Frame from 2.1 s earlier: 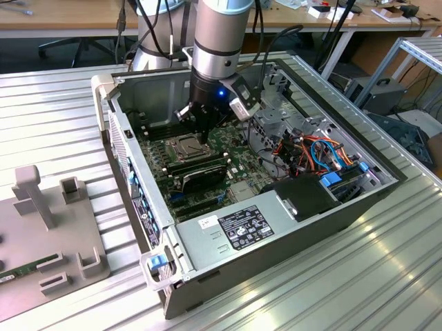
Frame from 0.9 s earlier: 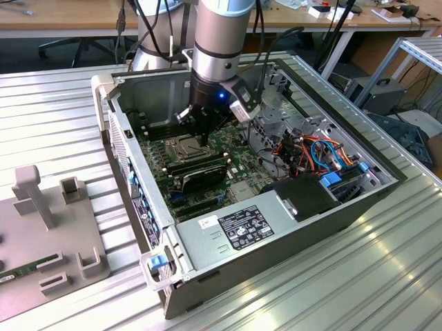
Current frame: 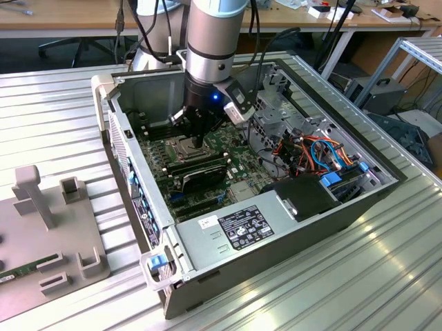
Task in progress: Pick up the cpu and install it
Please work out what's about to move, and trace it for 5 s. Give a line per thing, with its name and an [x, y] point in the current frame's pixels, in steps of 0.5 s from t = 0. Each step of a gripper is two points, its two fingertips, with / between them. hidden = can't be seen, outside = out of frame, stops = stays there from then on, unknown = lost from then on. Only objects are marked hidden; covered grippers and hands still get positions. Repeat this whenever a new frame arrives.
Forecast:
gripper: [198, 145]/[198, 145] [197, 145]/[197, 145] [198, 147]/[197, 147] [198, 148]/[198, 148] [196, 151]/[195, 151] [194, 154]/[194, 154] [194, 155]/[194, 155] [194, 155]/[194, 155] [194, 155]/[194, 155] [192, 156]/[192, 156] [189, 157]/[189, 157]

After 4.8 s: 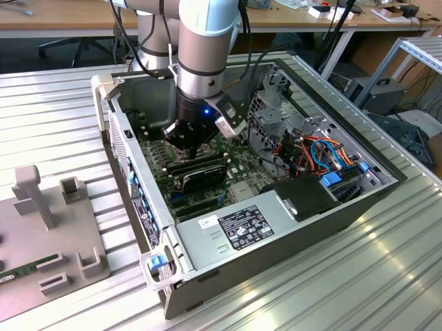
gripper: [190, 156]/[190, 157] [189, 157]/[188, 157] [187, 158]/[187, 158] [186, 158]/[186, 158] [186, 159]/[185, 159] [185, 159]/[185, 159] [185, 159]/[184, 159] [183, 159]/[183, 159] stops

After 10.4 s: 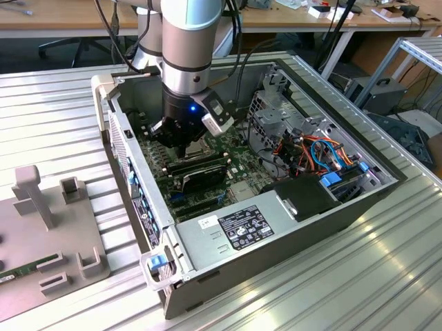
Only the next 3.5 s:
gripper: [181, 154]/[181, 155] [186, 153]/[186, 153] [191, 152]/[190, 152] [195, 151]/[194, 151] [197, 150]/[197, 150] [198, 149]/[198, 149] [198, 145]/[198, 145] [195, 141]/[195, 141]

